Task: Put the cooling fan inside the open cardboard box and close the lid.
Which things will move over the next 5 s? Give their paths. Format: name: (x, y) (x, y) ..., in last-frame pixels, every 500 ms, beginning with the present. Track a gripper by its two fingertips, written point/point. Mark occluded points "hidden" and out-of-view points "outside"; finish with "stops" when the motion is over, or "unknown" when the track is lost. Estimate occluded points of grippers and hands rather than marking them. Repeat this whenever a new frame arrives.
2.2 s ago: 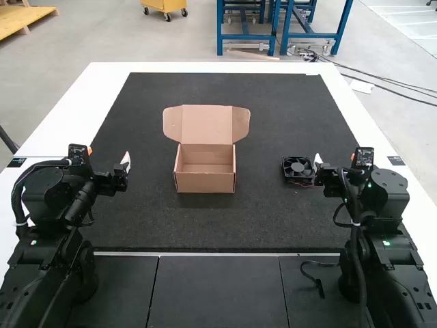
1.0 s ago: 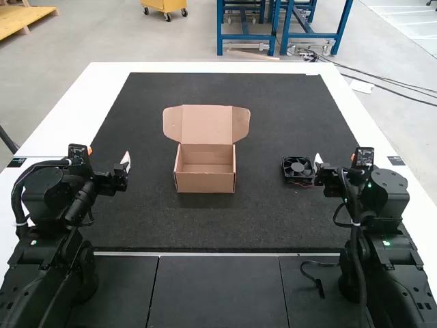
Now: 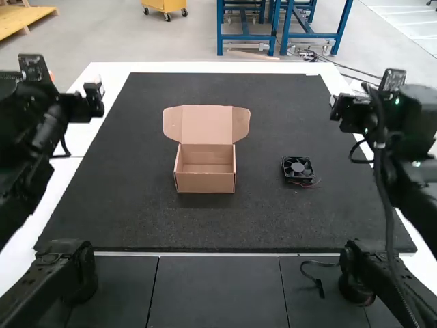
left gripper: (100, 77)/(52, 72) (122, 87)/(86, 74) (162, 104)/(130, 90) (184, 122)/(156, 105) (182, 133)/(154, 115) (182, 135)/(154, 116) (182, 134)/(154, 115) stops
right gripper: (333, 96)/(374, 96) (320, 104)/(356, 107) (326, 125)/(361, 127) (326, 143)/(358, 144) (319, 156)/(349, 157) (315, 162)/(343, 163) (310, 163)/(336, 166) (308, 164)/(335, 167) (307, 166)/(334, 170) (306, 169)/(333, 173) (306, 169)/(333, 173)

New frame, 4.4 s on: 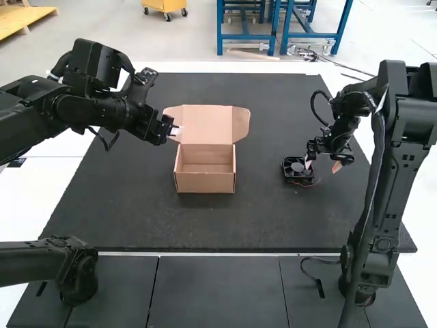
black cooling fan: (298, 169) (298, 169) (298, 169) (299, 168) (302, 163) (304, 144) (284, 144) (258, 138) (234, 137) (215, 140) (208, 144)
left gripper: (183, 131)/(154, 113) (183, 131)/(154, 113) (182, 131)/(154, 113) (182, 131)/(154, 113) (182, 132)/(154, 113) (182, 135)/(153, 116) (179, 139)/(150, 120) (177, 143)/(147, 123) (168, 145)/(138, 125) (164, 148)/(134, 128) (161, 151)/(130, 131)
right gripper: (306, 169)/(333, 173) (306, 169)/(333, 173) (307, 169)/(329, 173) (309, 168)/(322, 171) (312, 163)/(318, 164) (318, 144)/(323, 146) (299, 143)/(305, 146) (273, 137)/(279, 140) (248, 137)/(254, 139) (229, 139)/(235, 141) (221, 142)/(227, 144)

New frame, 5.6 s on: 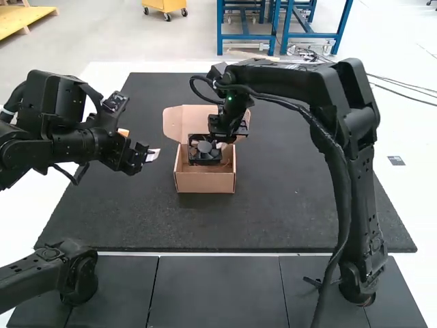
black cooling fan: (205, 150) (206, 158) (205, 164) (203, 170) stops
left gripper: (160, 152)/(129, 131) (160, 150)/(129, 129) (161, 146)/(130, 126) (163, 141)/(130, 122) (164, 133)/(144, 120) (166, 124)/(158, 118) (162, 123)/(160, 121) (160, 124)/(158, 122) (161, 122)/(159, 120) (161, 120)/(159, 118) (161, 119)/(159, 117)
right gripper: (217, 147)/(223, 149) (218, 156)/(223, 158) (213, 159)/(223, 161) (208, 162)/(222, 164) (220, 142)/(230, 145) (233, 123)/(238, 125) (245, 117)/(248, 117) (248, 115)/(251, 113) (244, 112)/(247, 111) (242, 113)/(245, 112) (242, 117)/(244, 115)

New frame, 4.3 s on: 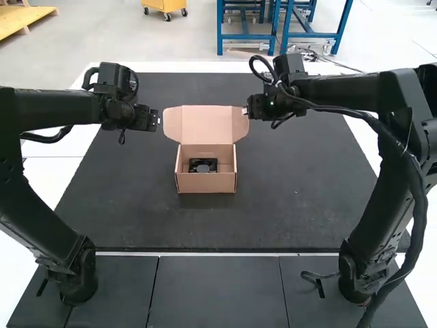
left gripper: (161, 121)/(159, 119) (161, 119)/(159, 117) (161, 118)/(159, 116) (163, 120)/(161, 118) (168, 121)/(166, 119) (174, 122)/(172, 120) (175, 121)/(173, 119) (175, 119)/(173, 117) (175, 120)/(173, 118) (176, 122)/(174, 120) (178, 126)/(176, 124)
right gripper: (242, 111)/(245, 111) (242, 115)/(244, 114) (241, 119)/(243, 118) (240, 121)/(242, 119) (239, 123)/(241, 121) (239, 121)/(242, 119) (238, 118)/(241, 116) (237, 120)/(239, 118) (235, 122)/(237, 120) (232, 124)/(234, 122) (232, 131)/(234, 129)

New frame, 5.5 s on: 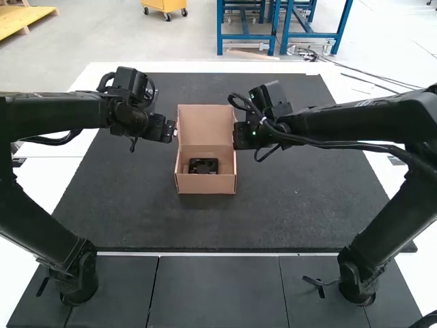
brown cardboard box with lid: (206, 150) (205, 151) (205, 153) (205, 155) stops
left gripper: (178, 133)/(175, 131) (177, 138)/(175, 136) (175, 144)/(173, 142) (174, 150)/(172, 148) (173, 157)/(171, 155) (171, 158)/(169, 156) (160, 147)/(158, 144) (157, 124)/(155, 122) (170, 117)/(168, 114) (175, 114)/(173, 112) (184, 103)/(182, 101)
right gripper: (232, 142)/(234, 140) (231, 147)/(233, 145) (230, 152)/(232, 150) (229, 158)/(231, 156) (229, 166)/(232, 163) (229, 168)/(231, 166) (209, 165)/(211, 162) (219, 152)/(221, 149) (230, 153)/(232, 150) (234, 159)/(236, 156) (237, 161)/(239, 158)

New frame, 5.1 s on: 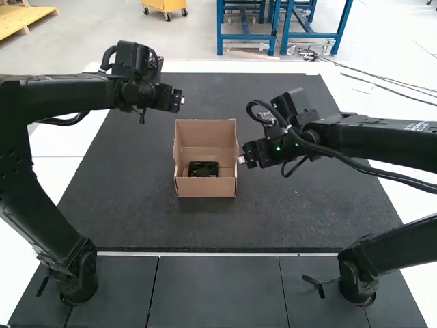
brown cardboard box with lid: (206, 159) (206, 159) (206, 159) (206, 163) (207, 166) (207, 168) (207, 170) stops
left gripper: (185, 101)/(183, 99) (195, 106)/(193, 103) (196, 120)/(194, 117) (197, 130)/(195, 128) (197, 134)/(195, 131) (194, 135)/(192, 132) (193, 146)/(191, 143) (191, 159)/(189, 156) (192, 165)/(190, 163) (195, 168)/(193, 165) (192, 169)/(190, 167)
right gripper: (238, 161)/(240, 159) (240, 137)/(242, 134) (240, 140)/(242, 137) (239, 139)/(241, 136) (237, 134)/(239, 132) (236, 136)/(238, 133) (236, 135)/(238, 132) (236, 134)/(238, 131) (238, 143)/(240, 140) (238, 147)/(240, 144) (238, 147)/(240, 144)

